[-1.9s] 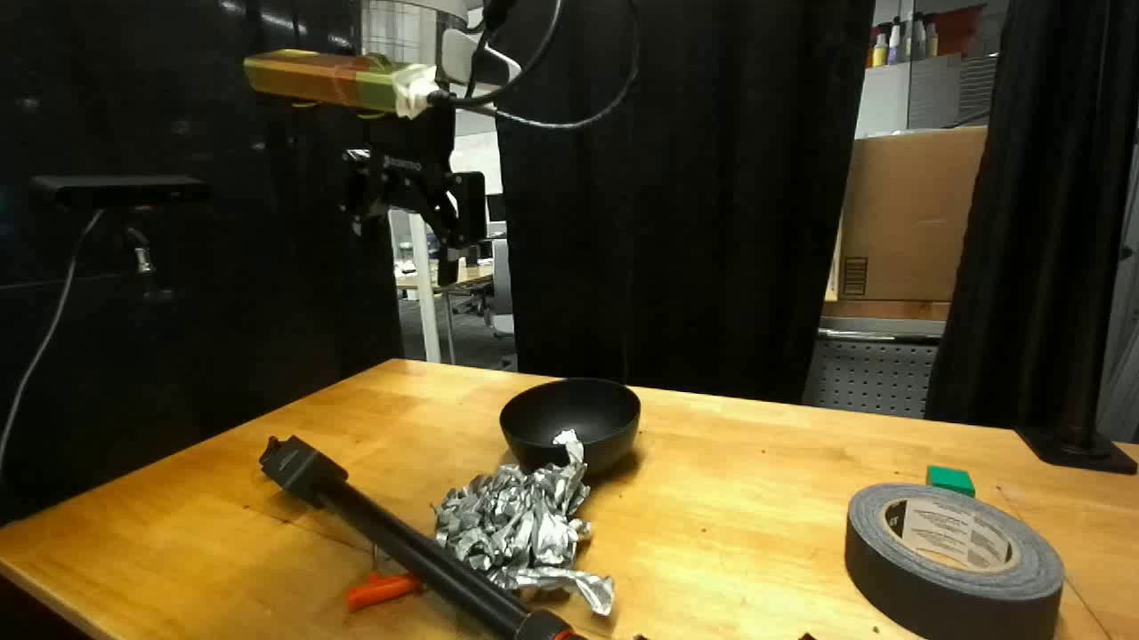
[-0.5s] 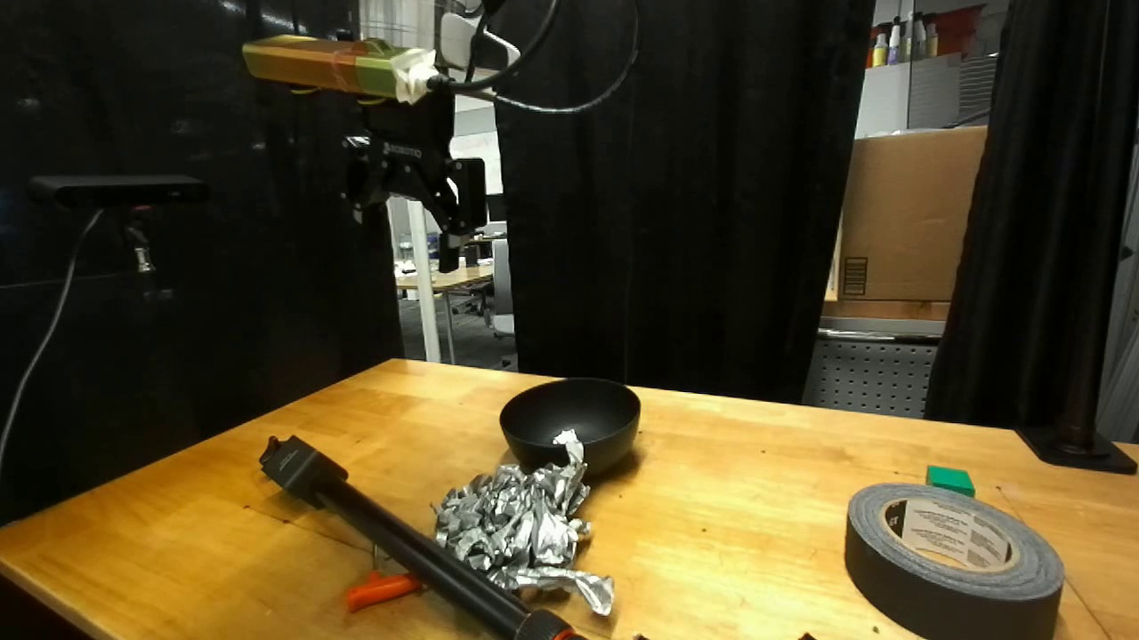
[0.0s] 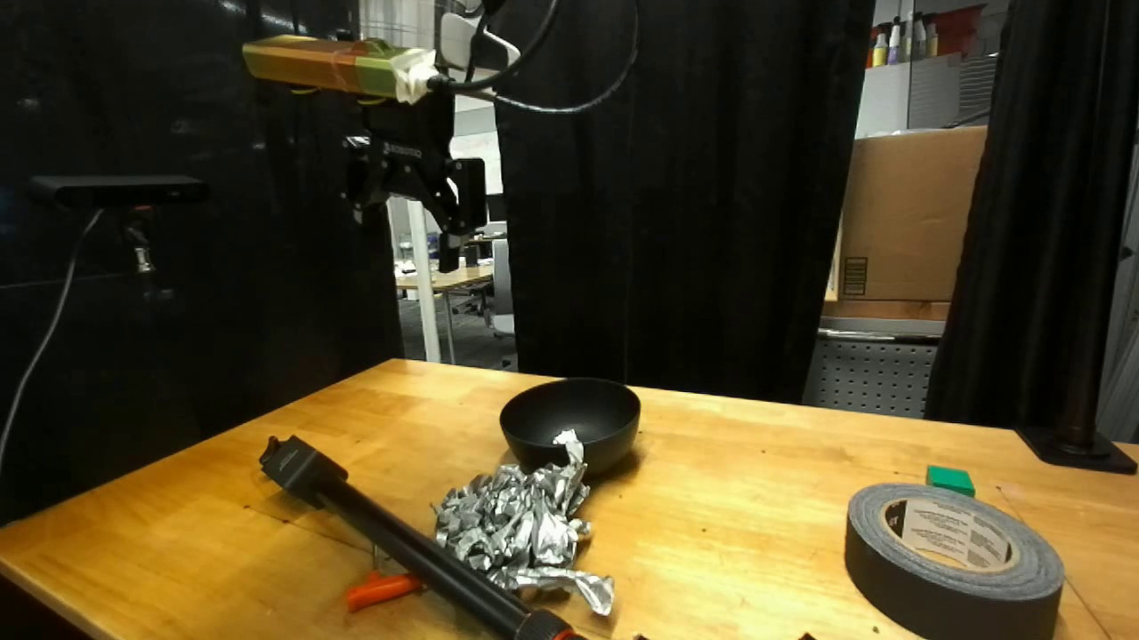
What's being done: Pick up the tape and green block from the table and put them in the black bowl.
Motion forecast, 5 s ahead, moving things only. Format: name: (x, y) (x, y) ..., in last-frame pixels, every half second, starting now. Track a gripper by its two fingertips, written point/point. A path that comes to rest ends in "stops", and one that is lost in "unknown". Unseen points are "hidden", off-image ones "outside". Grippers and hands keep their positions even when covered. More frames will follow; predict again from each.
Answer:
gripper: (450, 269)/(378, 250) (450, 269)/(378, 250) (450, 269)/(378, 250) (450, 269)/(378, 250) (450, 269)/(378, 250) (450, 269)/(378, 250) (450, 270)/(378, 251) (453, 281)/(383, 261) (461, 280)/(401, 258) (459, 281)/(405, 258) (603, 289)/(519, 265)

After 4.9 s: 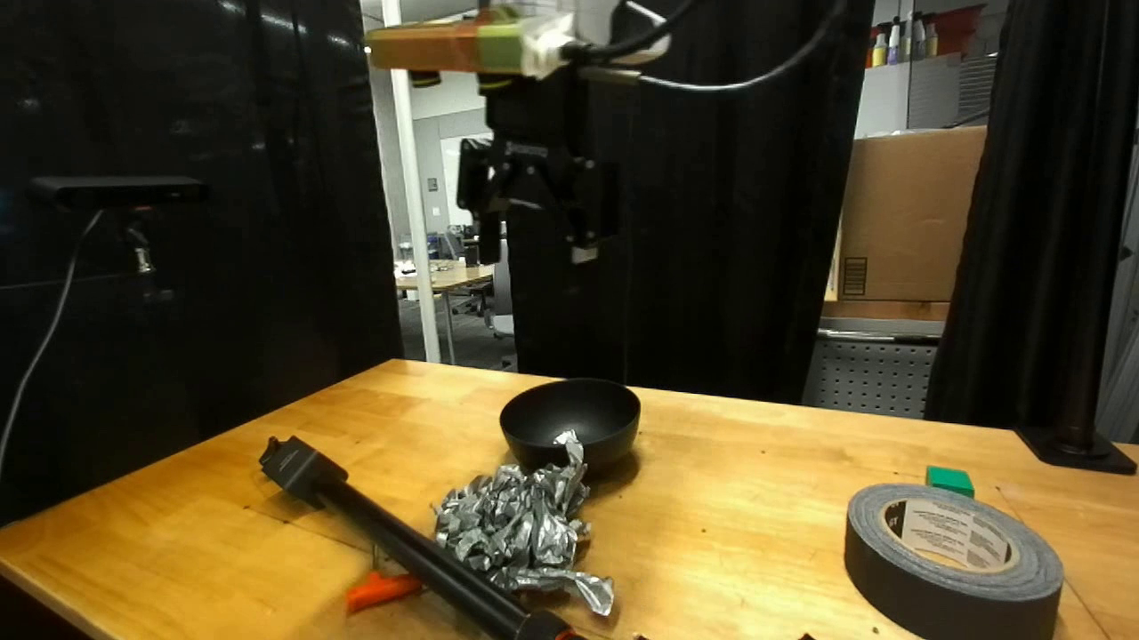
gripper: (573, 289)/(496, 265) (791, 276)/(650, 256) (832, 259)/(680, 248) (834, 303)/(696, 290) (954, 357)/(793, 333) (933, 382)/(780, 356) (842, 373)/(722, 351) (831, 378)/(729, 356) (897, 391)/(780, 362) (921, 412)/(796, 376) (856, 430)/(749, 390)

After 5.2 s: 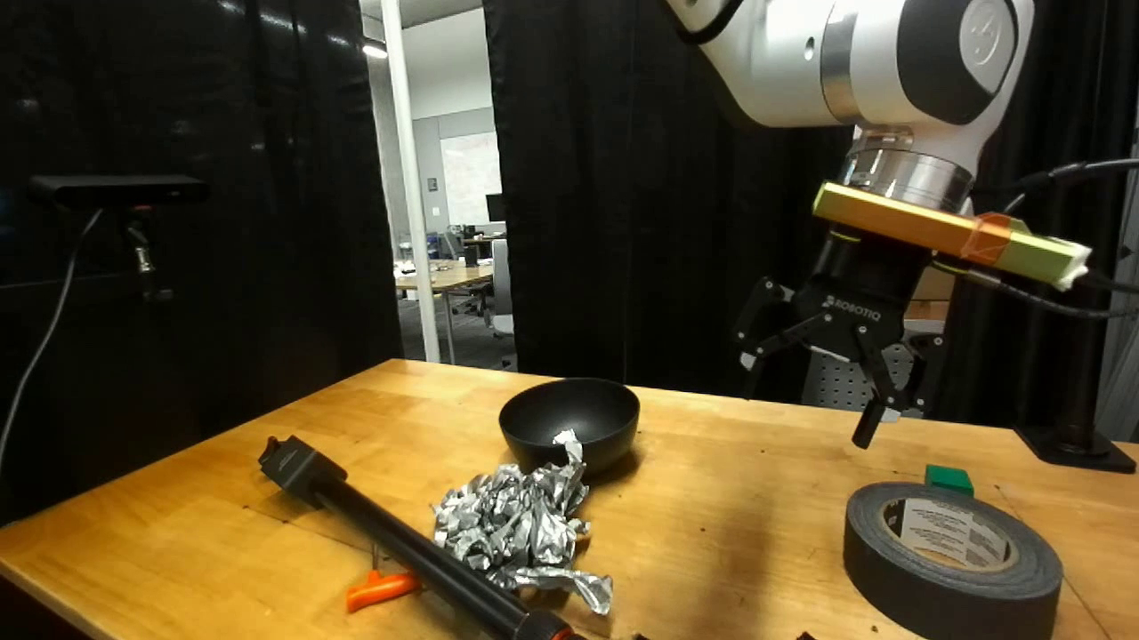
gripper: (860, 448)/(753, 405) (904, 481)/(786, 428) (923, 479)/(807, 417) (928, 495)/(812, 430) (926, 516)/(811, 447) (924, 523)/(811, 451) (909, 527)/(802, 456) (923, 520)/(810, 462) (943, 513)/(826, 465) (942, 520)/(825, 470) (919, 556)/(806, 501)

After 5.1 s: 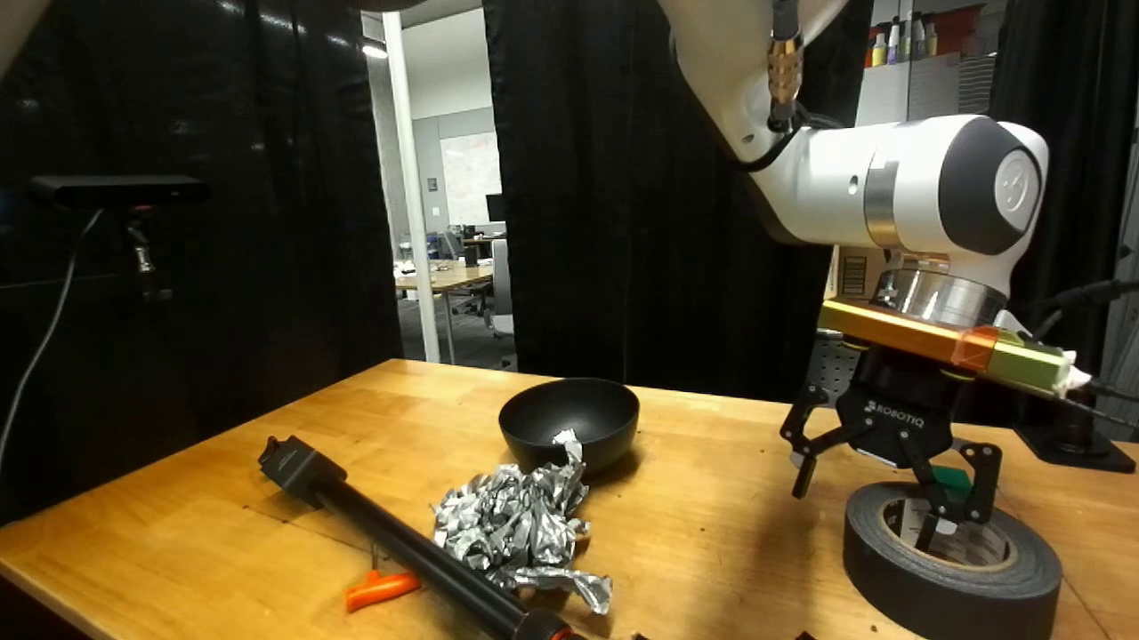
roll of dark gray tape: (952, 560) (932, 551) (869, 492) (745, 375) (651, 303) (621, 295) (607, 292) (586, 295) (580, 317) (587, 345) (600, 366)
gripper: (918, 560)/(805, 504) (886, 556)/(826, 527) (823, 487)/(787, 474) (701, 345)/(675, 340) (623, 303)/(601, 300) (596, 296)/(575, 295) (591, 292)/(572, 290) (567, 296)/(550, 293) (560, 316)/(543, 313) (568, 341)/(551, 337) (576, 384)/(558, 378)

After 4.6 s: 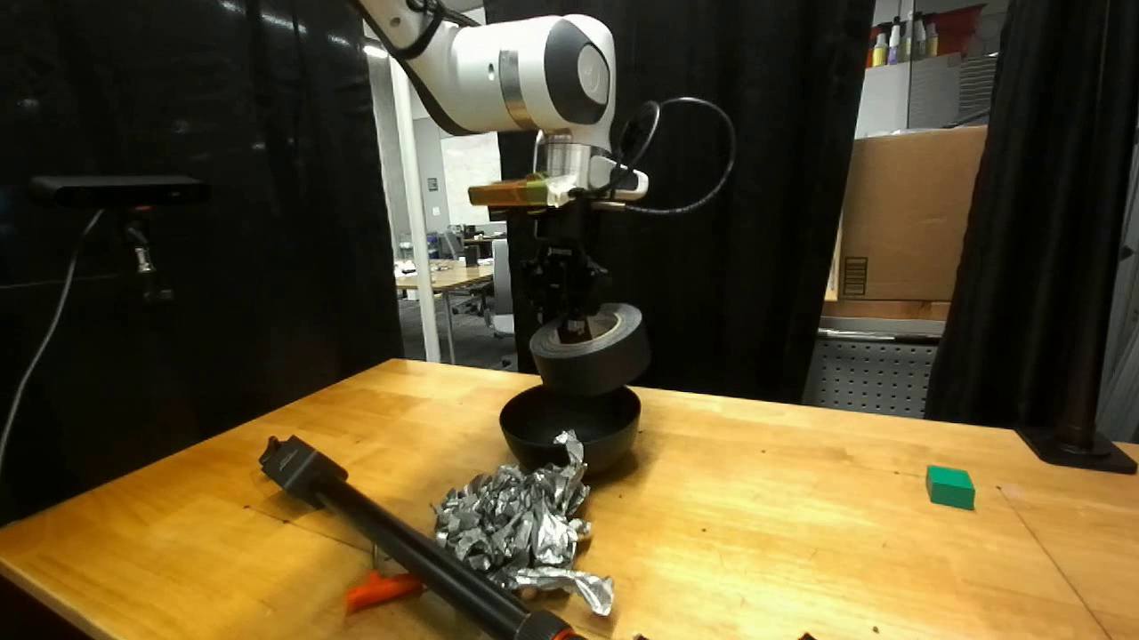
roll of dark gray tape: (589, 350) (602, 370) (616, 390) (627, 408) (609, 396) (609, 397) (615, 400) (610, 396) stops
black bowl: (569, 427) (579, 424) (588, 421) (595, 418) (584, 425) (584, 425) (587, 423) (584, 425) stops
gripper: (570, 349)/(553, 344) (576, 391)/(558, 386) (581, 399)/(562, 395) (600, 385)/(565, 383) (601, 382)/(563, 380) (601, 382)/(563, 380) (609, 378)/(556, 374) (607, 362)/(552, 360) (609, 354)/(555, 352) (626, 329)/(572, 328) (696, 324)/(637, 322)

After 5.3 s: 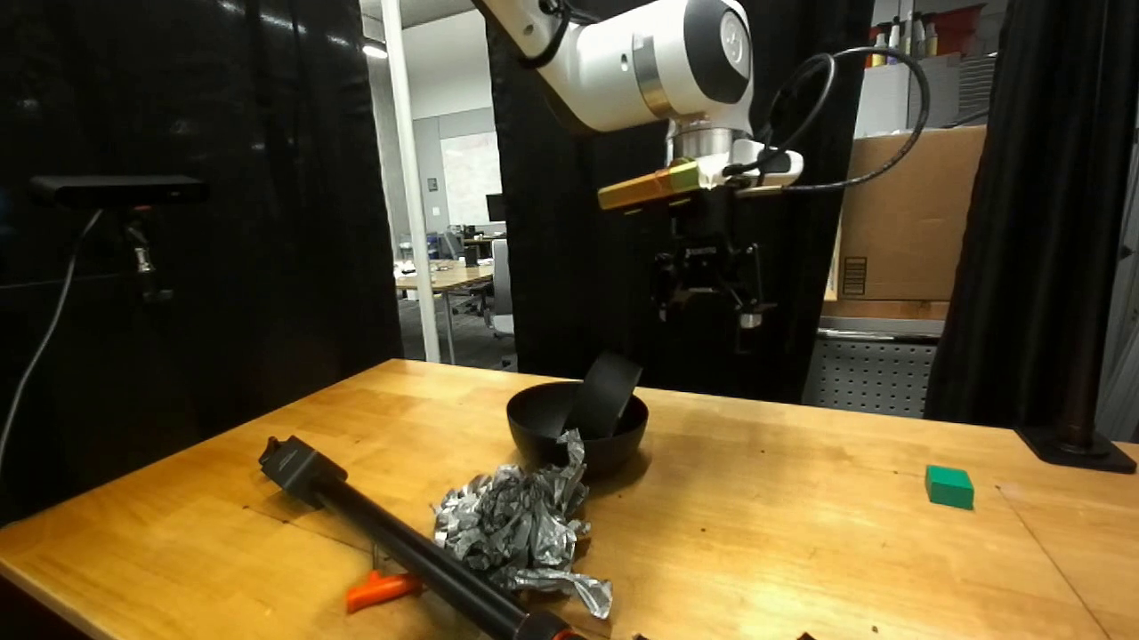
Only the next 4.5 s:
gripper: (744, 351)/(679, 344) (818, 383)/(742, 369) (872, 416)/(784, 393) (966, 453)/(858, 416) (1016, 460)/(897, 421) (997, 459)/(886, 425) (1010, 472)/(897, 438) (1034, 497)/(916, 459) (1017, 498)/(904, 461) (975, 496)/(906, 472)

